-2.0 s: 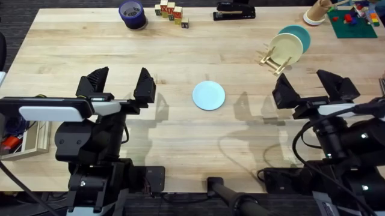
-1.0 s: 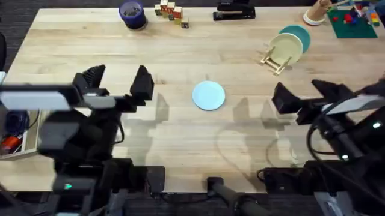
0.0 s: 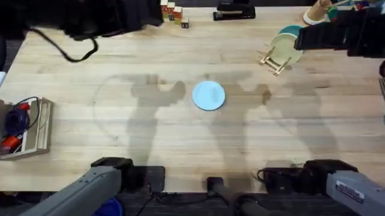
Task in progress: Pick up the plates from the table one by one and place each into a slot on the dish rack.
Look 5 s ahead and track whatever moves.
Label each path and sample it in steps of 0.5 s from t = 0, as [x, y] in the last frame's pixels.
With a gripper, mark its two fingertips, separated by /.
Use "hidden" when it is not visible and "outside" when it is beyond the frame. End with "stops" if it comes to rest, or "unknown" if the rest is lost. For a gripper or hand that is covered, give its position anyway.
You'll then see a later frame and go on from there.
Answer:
robot's left gripper: [122, 29]/[155, 20] [156, 34]/[187, 26] [168, 38]/[190, 31] [183, 38]/[183, 38] [183, 46]/[183, 46] [196, 57]/[196, 57] [195, 63]/[195, 63] [195, 75]/[195, 75] [199, 85]/[199, 85] [199, 92]/[199, 92] [201, 98]/[201, 98]

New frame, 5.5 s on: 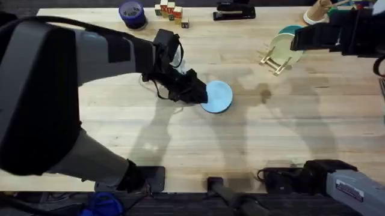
robot's right gripper: [296, 46]/[332, 48] [296, 46]/[332, 48] [292, 44]/[326, 50] [276, 59]/[305, 70] [250, 64]/[273, 75] [232, 81]/[251, 89] [225, 82]/[245, 89] [224, 90]/[243, 98] [224, 88]/[241, 97] [220, 91]/[234, 96] [224, 95]/[228, 97]

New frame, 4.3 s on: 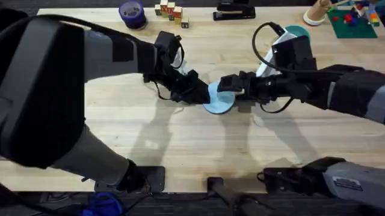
light blue plate: [218, 98] [219, 98] [218, 98] [218, 97] [216, 97] [215, 96] [216, 88] [220, 74] [242, 61] [260, 50] [289, 33]
robot's left gripper: [207, 101]/[207, 101] [208, 100]/[208, 100] [208, 100]/[208, 100] [207, 100]/[207, 100] [207, 84]/[207, 84] [202, 51]/[202, 51] [172, 16]/[183, 15] [153, 7]/[185, 6] [145, 7]/[185, 7] stops
robot's right gripper: [220, 90]/[236, 97] [224, 95]/[229, 97] [224, 93]/[228, 95] [224, 93]/[227, 95] [222, 94]/[224, 95] [222, 92]/[223, 93] [224, 83]/[224, 83] [228, 65]/[228, 65] [250, 56]/[250, 56] [267, 43]/[267, 43] [299, 24]/[299, 24]

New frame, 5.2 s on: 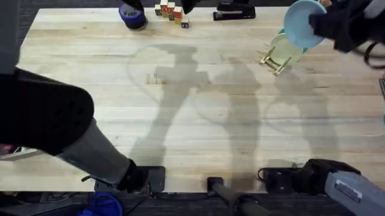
light blue plate: [306, 23] [311, 4] [313, 22] [308, 30] [301, 35] [295, 41] [288, 47] [285, 50] [283, 50] [281, 53] [281, 53]
robot's right gripper: [314, 14]/[314, 14] outside [317, 17]/[317, 17] [313, 21]/[313, 21] [305, 28]/[305, 28] [298, 34]/[298, 34] [294, 37]/[294, 37] [288, 41]/[288, 41] [286, 42]/[286, 42] stops

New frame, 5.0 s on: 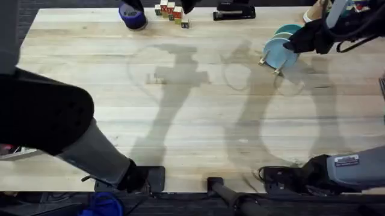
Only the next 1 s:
robot's right gripper: [285, 44]/[287, 41] [294, 31]/[297, 27] [295, 30]/[315, 5]

